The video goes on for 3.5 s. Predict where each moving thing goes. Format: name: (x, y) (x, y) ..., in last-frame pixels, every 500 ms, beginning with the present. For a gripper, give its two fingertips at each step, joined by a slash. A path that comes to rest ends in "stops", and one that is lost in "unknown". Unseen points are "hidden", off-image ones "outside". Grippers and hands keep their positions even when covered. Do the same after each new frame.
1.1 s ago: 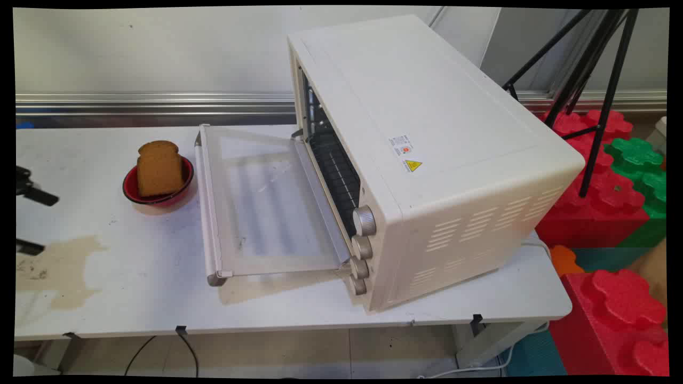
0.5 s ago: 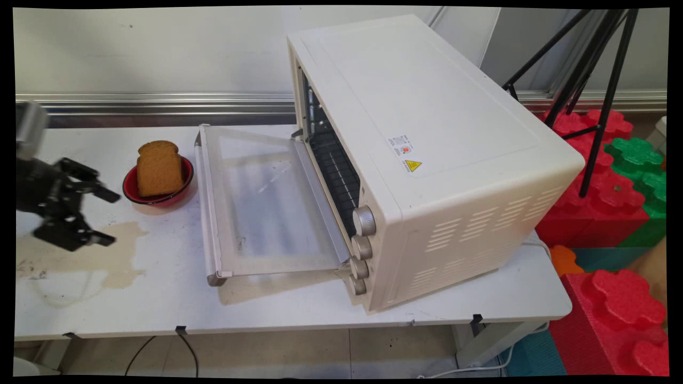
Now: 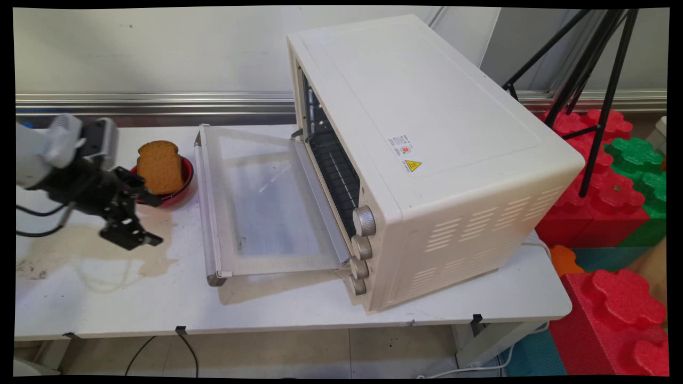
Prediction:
glass oven door: (265, 199) (265, 199) (265, 199) (265, 199) (265, 198) (267, 192) (276, 182) (284, 171)
robot gripper: (159, 202)/(162, 241) (188, 201)/(191, 237) (199, 205)/(201, 227) (200, 211)/(201, 217) (203, 208)/(204, 212) (209, 192)/(209, 197) (220, 167)/(220, 172) (231, 142)/(231, 148)

